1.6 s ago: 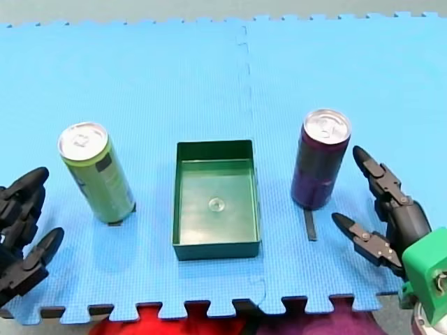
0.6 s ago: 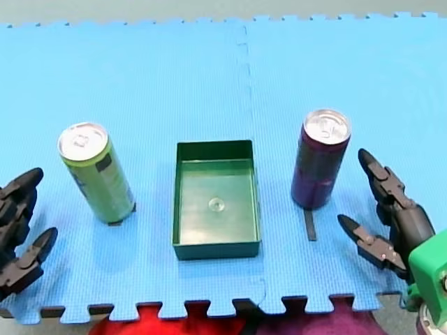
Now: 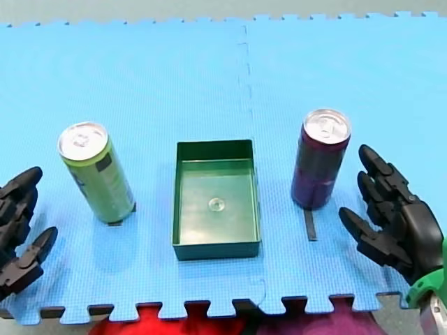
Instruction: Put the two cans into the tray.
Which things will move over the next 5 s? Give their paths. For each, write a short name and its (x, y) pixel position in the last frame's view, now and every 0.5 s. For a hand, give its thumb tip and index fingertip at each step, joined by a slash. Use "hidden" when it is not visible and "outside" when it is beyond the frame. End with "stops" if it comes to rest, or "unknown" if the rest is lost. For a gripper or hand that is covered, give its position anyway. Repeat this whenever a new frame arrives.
right hand: (341, 209)/(362, 147) (336, 204)/(367, 135) (330, 201)/(370, 125) (321, 212)/(368, 125) (317, 211)/(363, 123) (309, 206)/(353, 116) (303, 203)/(347, 112) (293, 198)/(336, 104) (288, 195)/(333, 101) (287, 192)/(331, 98) (286, 188)/(330, 96)

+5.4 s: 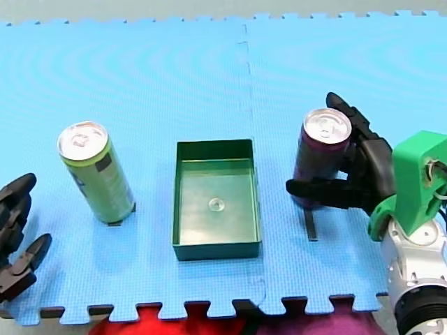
purple can: (320, 159) (320, 159) (321, 157) (323, 156) (328, 152) (314, 129) (309, 114) (295, 103) (275, 106) (259, 108) (242, 113)
right hand: (287, 185)/(329, 94) (287, 182)/(328, 92) (285, 179)/(318, 104) (282, 176)/(307, 116) (287, 167)/(317, 112) (270, 149)/(297, 90) (263, 140)/(289, 75) (248, 132)/(271, 63) (229, 135)/(252, 67) (213, 139)/(234, 69) (199, 143)/(218, 74)

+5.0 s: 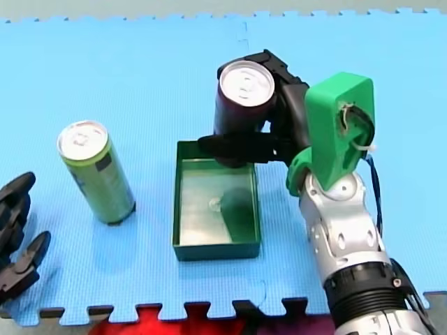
purple can: (242, 113) (237, 122) (232, 131) (228, 138) (228, 142) (230, 146) (233, 150) (234, 152) (234, 155) stops
left hand: (48, 233)/(33, 174) (47, 234)/(31, 175) (45, 235)/(29, 176) (43, 235)/(27, 177) (41, 237)/(25, 178) (39, 239)/(22, 179) (38, 238)/(21, 179) stops
right hand: (199, 143)/(218, 74) (195, 151)/(214, 83) (191, 158)/(210, 92) (188, 163)/(207, 100) (189, 167)/(207, 102) (191, 171)/(209, 106) (194, 175)/(212, 111) (194, 177)/(212, 113) stops

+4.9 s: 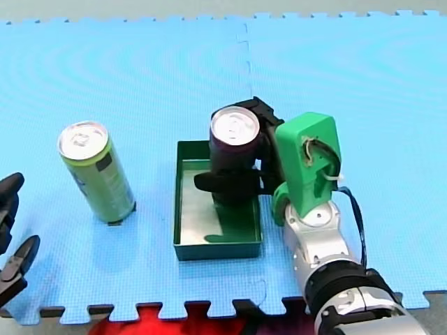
purple can: (235, 156) (235, 155) (232, 154) (229, 153) stops
right hand: (195, 181)/(212, 117) (197, 179)/(214, 114) (197, 174)/(224, 97) (197, 172)/(230, 87) (207, 174)/(236, 89) (219, 177)/(243, 92) (224, 179)/(246, 94) (226, 179)/(247, 95) (237, 182)/(256, 98) (254, 181)/(272, 95) (279, 180)/(294, 111)

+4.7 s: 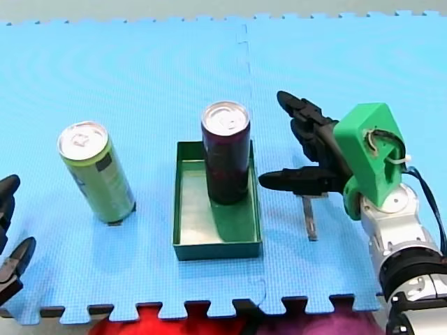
left hand: (34, 239)/(17, 177) (32, 238)/(16, 177) (30, 237)/(14, 176) (29, 229)/(11, 169) (29, 217)/(8, 158) (30, 206)/(6, 148) (38, 204)/(12, 143) (65, 223)/(32, 142) (77, 223)/(44, 137) (85, 219)/(54, 133) (93, 211)/(64, 129)
right hand: (260, 180)/(278, 94) (288, 179)/(302, 120) (314, 181)/(325, 146) (317, 190)/(331, 156) (316, 191)/(323, 152) (315, 192)/(316, 148) (320, 190)/(316, 146) (324, 189)/(319, 145) (324, 189)/(321, 143) (323, 190)/(322, 141) (323, 189)/(323, 139)

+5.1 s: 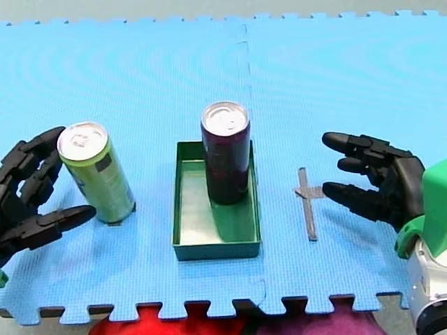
left hand: (95, 210)/(66, 129) (96, 209)/(68, 129) (97, 207)/(70, 128) (94, 206)/(70, 126) (94, 204)/(71, 123) (97, 200)/(75, 117) (102, 194)/(80, 111) (108, 189)/(86, 105) (115, 184)/(93, 99) (118, 182)/(99, 98) (114, 191)/(106, 112)
right hand: (323, 188)/(323, 137) (323, 187)/(323, 137) (323, 186)/(323, 136) (323, 186)/(324, 136) (324, 185)/(325, 136) (325, 185)/(325, 136) (326, 185)/(327, 135) (328, 184)/(328, 134) (331, 183)/(330, 133) stops

